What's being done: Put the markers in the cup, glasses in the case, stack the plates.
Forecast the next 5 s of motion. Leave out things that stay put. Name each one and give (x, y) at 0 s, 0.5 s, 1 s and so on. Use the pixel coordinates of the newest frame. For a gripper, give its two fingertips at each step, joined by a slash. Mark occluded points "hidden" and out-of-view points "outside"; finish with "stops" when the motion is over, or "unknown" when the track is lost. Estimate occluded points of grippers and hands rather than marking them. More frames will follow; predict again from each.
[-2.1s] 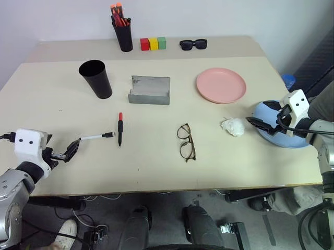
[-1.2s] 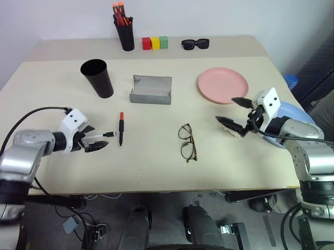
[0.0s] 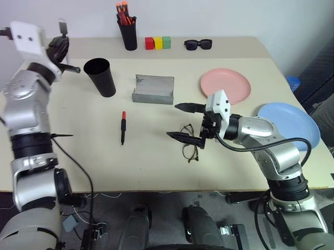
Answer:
black marker with red cap: (121, 129) (121, 129) (121, 129) (121, 129) (118, 105) (101, 57) (80, 37) hidden (97, 73) stops
gray glasses case: (150, 90) (150, 90) (150, 90) (150, 90) (150, 90) (150, 90) (150, 90) (150, 90) (149, 90) (145, 94) (135, 119)
left gripper: (63, 36)/(68, 37) (76, 51)/(82, 52) (84, 69)/(93, 72) (97, 95)/(108, 98) (115, 108)/(122, 108) (99, 62)/(104, 62) (85, 40)/(97, 40) (99, 36)/(129, 35) (141, 90)/(152, 99) (143, 105)/(146, 108) (130, 127)/(133, 131)
right gripper: (166, 133)/(174, 106) (168, 135)/(176, 107) (178, 142)/(184, 115) (187, 149)/(191, 121) (190, 149)/(194, 122) (181, 143)/(186, 116) (170, 134)/(177, 107) (170, 136)/(177, 109) (189, 144)/(195, 117) (195, 149)/(201, 121) (195, 154)/(200, 127)

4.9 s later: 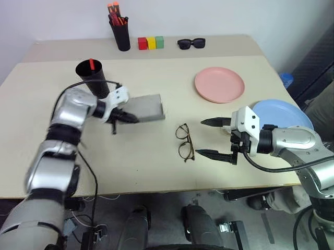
gray glasses case: (141, 109) (135, 122) (134, 125) (134, 126) (134, 126) (132, 128) (136, 127) (130, 131) (130, 137) (130, 144) (130, 148)
tortoiseshell eyeglasses: (187, 143) (187, 143) (187, 143) (169, 134) (138, 118) (131, 134) (136, 132) (131, 134) hidden hidden hidden
pink plate: (221, 85) (221, 85) (221, 85) (221, 85) (221, 85) (221, 85) (221, 85) (221, 85) (222, 85) (224, 84) (248, 71)
left gripper: (136, 117)/(139, 121) (126, 134)/(130, 141) (122, 143)/(128, 154) (111, 147)/(119, 157) (95, 148)/(105, 155) (97, 147)/(108, 155) (119, 101)/(123, 102) (136, 109)/(137, 110) (136, 117)/(138, 119) (137, 126)/(139, 128) (165, 139)/(166, 141)
right gripper: (195, 151)/(200, 122) (189, 148)/(197, 130) (182, 142)/(193, 135) (166, 131)/(170, 128) (138, 116)/(140, 113) (136, 133)/(136, 122) (147, 119)/(148, 101) (182, 143)/(186, 123) (196, 128)/(200, 113) (212, 111)/(215, 102) (244, 95)/(246, 87)

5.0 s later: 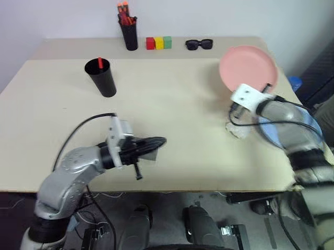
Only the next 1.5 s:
pink plate: (248, 71) (282, 119) (289, 122) (289, 122)
crumpled white tissue: (233, 127) (233, 126) (235, 124) (241, 117)
left gripper: (165, 139)/(166, 141) (200, 149)/(200, 151) (185, 142)/(186, 144) (183, 141)/(183, 143)
right gripper: (244, 95)/(246, 87) (265, 133)/(269, 124) (230, 131)/(240, 115) (242, 121)/(245, 115)

